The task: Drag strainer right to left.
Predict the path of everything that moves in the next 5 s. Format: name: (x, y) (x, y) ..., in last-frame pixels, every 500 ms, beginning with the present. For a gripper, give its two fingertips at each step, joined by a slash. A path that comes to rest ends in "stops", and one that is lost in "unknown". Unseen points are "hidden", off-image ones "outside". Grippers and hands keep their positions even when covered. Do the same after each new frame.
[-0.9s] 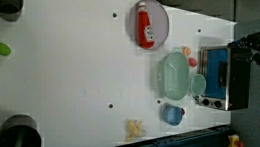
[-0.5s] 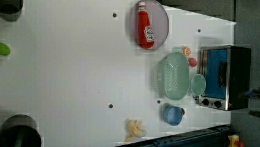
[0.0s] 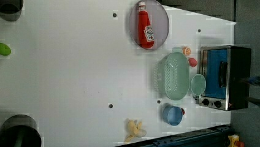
green oval strainer: (173, 76) (173, 76) (173, 76) (173, 75) (172, 75) (163, 74) (154, 75) (144, 75) (136, 77) (125, 78) (113, 79)
black robot gripper: (239, 81)/(245, 99) (186, 82)/(189, 96) (169, 71)/(170, 88) (167, 71)/(166, 85) (167, 72)/(166, 83) (158, 72)/(158, 83) (148, 72)/(148, 84) (139, 72)/(139, 84) (130, 73)/(130, 85) (119, 73)/(119, 87) (106, 74)/(107, 88)

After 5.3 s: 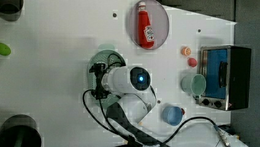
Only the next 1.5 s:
green oval strainer: (107, 79) (101, 79) stops
black robot gripper: (98, 74)/(100, 88) (92, 74)/(93, 88) (95, 75)/(97, 92) (100, 76)/(105, 97)

